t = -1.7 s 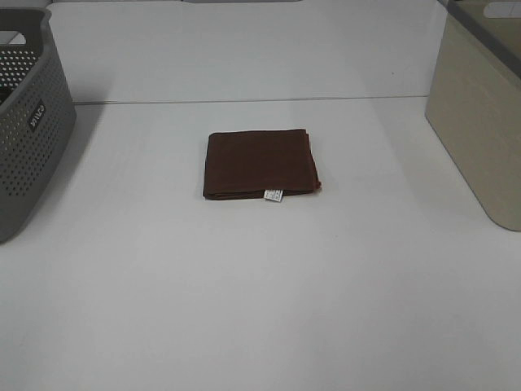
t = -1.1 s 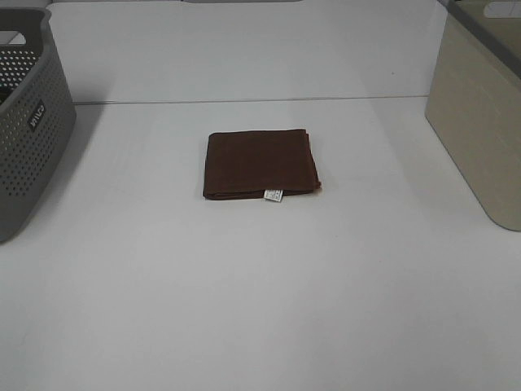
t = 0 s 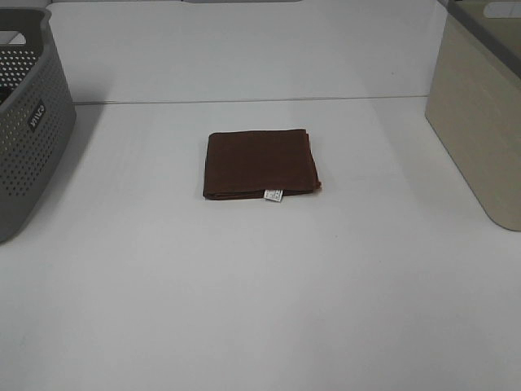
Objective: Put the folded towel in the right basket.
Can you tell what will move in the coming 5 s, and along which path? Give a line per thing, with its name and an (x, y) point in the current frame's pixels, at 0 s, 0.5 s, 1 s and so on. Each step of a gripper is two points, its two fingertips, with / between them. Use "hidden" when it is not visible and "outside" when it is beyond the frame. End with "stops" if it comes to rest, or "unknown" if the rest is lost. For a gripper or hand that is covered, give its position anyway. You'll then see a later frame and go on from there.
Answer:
black robot gripper: outside outside outside outside outside outside outside (442, 24)/(476, 25) (347, 55)/(399, 58) (307, 109)/(351, 118) (282, 144)/(320, 158)

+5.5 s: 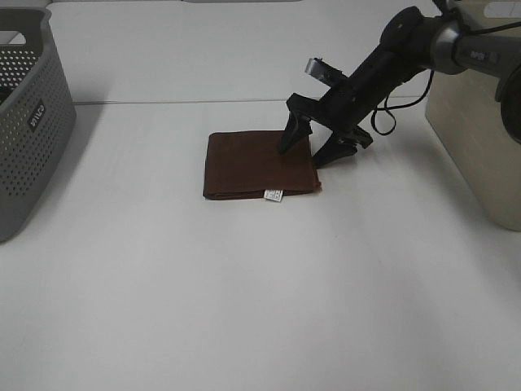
folded brown towel: (260, 164) (260, 154) (317, 95) (374, 36) (469, 11) hidden hidden hidden hidden hidden hidden
black robot gripper: (280, 152)/(316, 166) (281, 169)/(296, 166) outside outside outside outside outside outside outside outside outside

